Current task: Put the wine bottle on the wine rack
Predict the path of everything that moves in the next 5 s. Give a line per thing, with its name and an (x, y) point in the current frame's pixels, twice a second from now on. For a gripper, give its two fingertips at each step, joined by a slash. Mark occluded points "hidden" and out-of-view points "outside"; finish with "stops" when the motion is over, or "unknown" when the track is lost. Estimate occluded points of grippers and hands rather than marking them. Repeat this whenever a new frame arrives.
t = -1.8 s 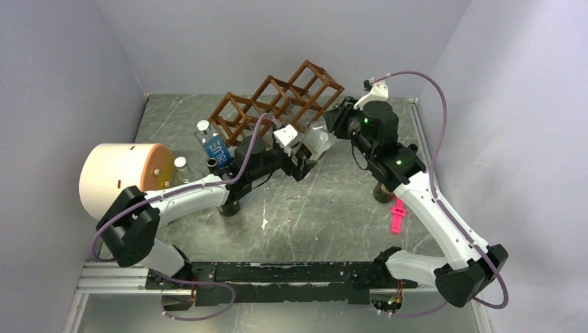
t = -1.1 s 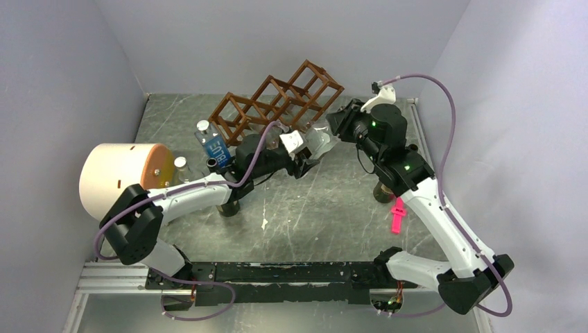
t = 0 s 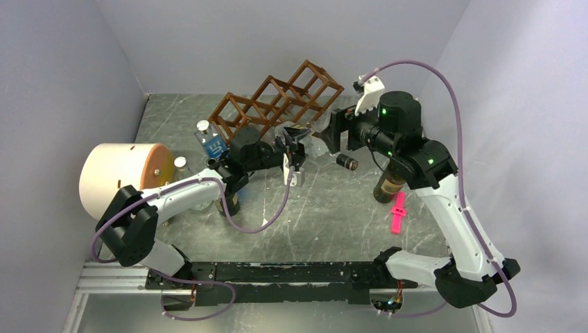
clear glass bottle: (316, 146) (316, 144) (316, 145) (319, 144) (329, 144) (319, 144) (308, 140) (302, 136) (298, 130) (293, 122) (288, 115)
robot's left gripper: (311, 133)/(311, 152) (312, 132)/(311, 150) (312, 134)/(310, 153) (311, 124)/(312, 152) (295, 96)/(312, 126) (270, 93)/(297, 111) (252, 95)/(280, 112) (253, 100)/(280, 116) (249, 102)/(277, 118) stops
robot's right gripper: (321, 134)/(346, 124) (311, 153)/(333, 143) (310, 157)/(328, 149) (317, 152)/(335, 145) (328, 155)/(349, 151) (320, 159)/(339, 155) (307, 151)/(325, 148) (302, 146)/(320, 144) (296, 141)/(313, 139) (291, 134)/(307, 133) (287, 127)/(301, 126)

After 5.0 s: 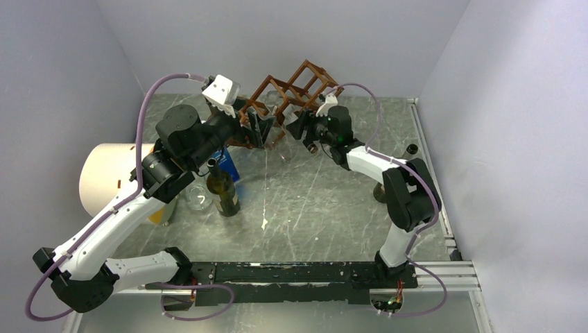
dark wine bottle with brown label: (393, 178) (393, 178) (393, 178) (393, 178) (393, 178) (393, 178) (393, 178) (393, 178) (390, 176) (370, 173) (354, 170)
robot's left gripper: (246, 101)/(274, 116) (245, 104)/(274, 119) (245, 105)/(274, 120) (242, 105)/(271, 120) (237, 107)/(266, 121) (242, 116)/(270, 131) (254, 118)/(279, 134) (257, 121)/(282, 137) (275, 123)/(295, 141) (304, 123)/(320, 143) (315, 160)/(325, 183)
robot's right gripper: (287, 126)/(301, 125) (280, 117)/(294, 117) (276, 114)/(295, 115) (279, 109)/(300, 109) (305, 107)/(330, 105) (364, 112)/(396, 119) (401, 124)/(431, 139) (405, 147)/(422, 157) (405, 147)/(413, 150) (381, 139)/(389, 141) (364, 141)/(371, 142)

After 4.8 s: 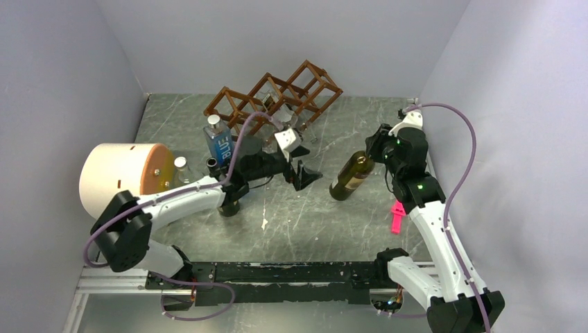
dark wine bottle with brown label: (356, 171) (349, 167) (343, 163) (339, 161) (340, 162) (342, 159) (333, 147) (327, 144) (326, 145) (328, 140) (337, 126)
robot's left gripper: (311, 153)/(323, 175) (324, 161)/(334, 186) (327, 162)/(337, 186) (330, 164)/(338, 185) (326, 166)/(332, 188) (331, 139)/(330, 162) (321, 116)/(318, 137) (322, 119)/(318, 138) (324, 120)/(319, 138) (324, 118)/(321, 137) (324, 112)/(325, 136)
robot's right gripper: (368, 139)/(376, 141) (361, 135)/(368, 136) (355, 133)/(362, 133) (350, 130)/(357, 130) (347, 128)/(367, 123) (353, 136)/(376, 128) (349, 158)/(371, 150) (338, 168)/(353, 160) (335, 172)/(345, 167) (338, 173)/(345, 169) (348, 158)/(356, 156)

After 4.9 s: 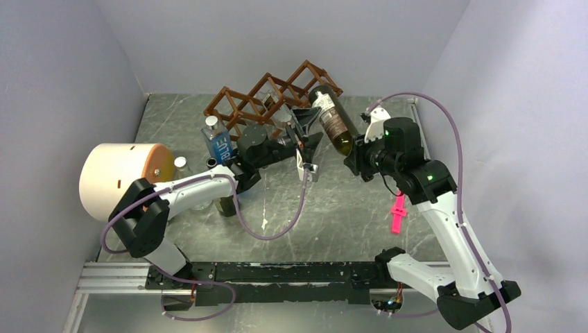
dark wine bottle with brown label: (336, 125) (340, 130) (342, 132) (339, 126) (332, 124) (328, 118) (321, 103) (316, 95) (314, 92) stops
robot's left gripper: (323, 111)/(324, 135) (306, 89)/(327, 117) (280, 88)/(309, 105) (272, 96)/(301, 112) (273, 98)/(301, 114) (276, 99)/(303, 117) (281, 102)/(308, 119) stops
robot's right gripper: (346, 160)/(354, 158) (348, 160)/(356, 158) (346, 163)/(353, 162) (340, 154)/(347, 154) (334, 152)/(340, 151) (333, 146)/(339, 144) (330, 131)/(336, 129) (325, 122)/(331, 120) (322, 119)/(329, 117) (315, 112)/(329, 107) (324, 104)/(345, 99)

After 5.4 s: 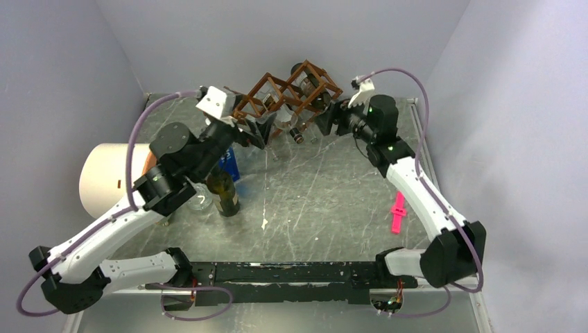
green wine bottle with white label: (223, 191) (223, 191) (223, 191) (223, 191) (230, 191) (256, 185) (288, 176) (302, 174) (297, 173) stops
robot's left gripper: (244, 95)/(276, 112) (198, 103)/(234, 110) (165, 111)/(204, 109) (159, 114)/(198, 109) (161, 116)/(199, 111) (172, 115)/(211, 112) (241, 140)/(269, 154) (282, 171)/(298, 194) (289, 169)/(303, 192) stops
robot's right gripper: (313, 118)/(331, 113) (243, 164)/(256, 145) (213, 176)/(226, 155) (206, 173)/(215, 159) (206, 166)/(211, 159) (245, 159)/(251, 152) (292, 142)/(299, 138) (300, 140)/(308, 136) (295, 142)/(303, 138) (294, 147)/(301, 142) (295, 147)/(310, 138)

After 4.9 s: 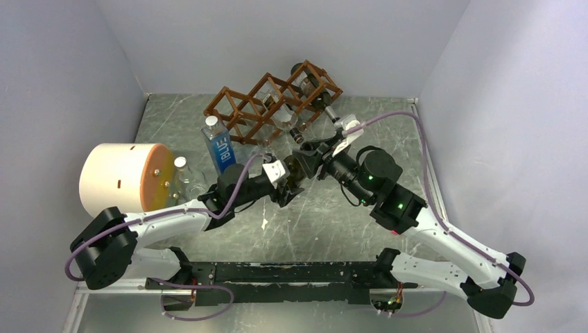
green wine bottle with white label: (294, 171) (297, 170) (299, 159) (296, 152) (294, 152) (294, 151) (309, 141) (323, 132) (309, 139) (280, 154) (266, 156)
robot's left gripper: (293, 167)/(304, 188) (297, 155)/(301, 178) (304, 141)/(303, 159) (307, 136)/(303, 153) (307, 137)/(303, 154) (306, 136)/(301, 154) (305, 131)/(303, 151) (298, 121)/(302, 146) (256, 87)/(286, 108) (233, 91)/(267, 103) (226, 102)/(260, 110)
robot's right gripper: (294, 149)/(306, 141) (309, 141)/(329, 134) (323, 173)/(343, 167) (316, 186)/(333, 179) (308, 186)/(322, 180) (312, 187)/(319, 183) (316, 182)/(324, 179) (332, 167)/(341, 166) (323, 175)/(332, 173) (295, 184)/(302, 181) (278, 183)/(285, 180)

